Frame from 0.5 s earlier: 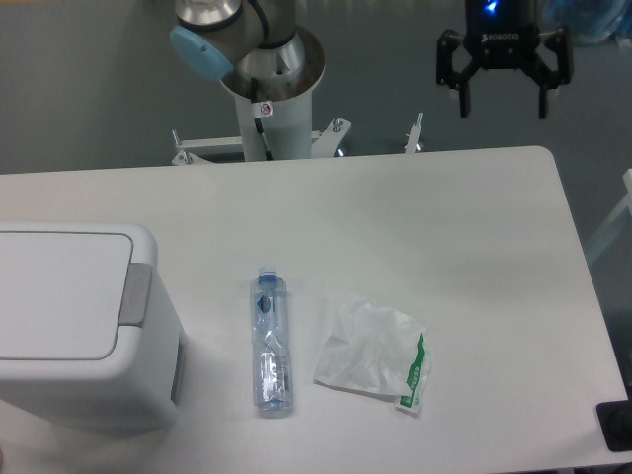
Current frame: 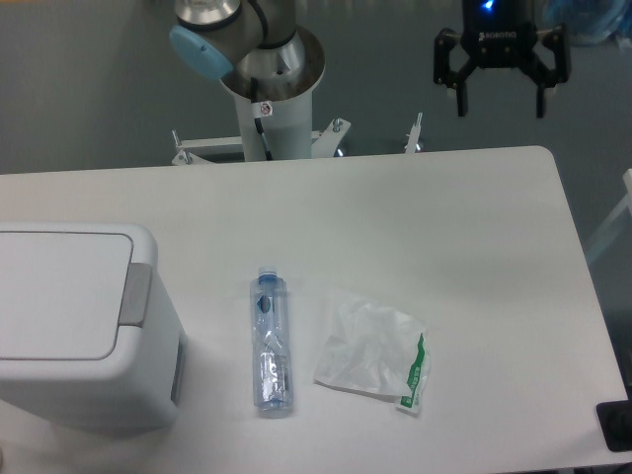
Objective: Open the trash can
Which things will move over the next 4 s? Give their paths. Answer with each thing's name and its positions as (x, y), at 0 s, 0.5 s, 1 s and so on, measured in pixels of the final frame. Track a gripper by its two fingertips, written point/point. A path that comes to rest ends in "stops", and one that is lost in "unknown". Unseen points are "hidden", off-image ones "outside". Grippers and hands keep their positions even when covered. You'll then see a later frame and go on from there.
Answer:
gripper: (542, 113)/(470, 112) (512, 126)/(435, 130) (437, 176)/(360, 178) (350, 241)/(271, 239) (282, 276)/(201, 272) (240, 298)/(160, 290) (232, 307)/(153, 298) (224, 311)/(146, 302) (224, 312)/(147, 303)

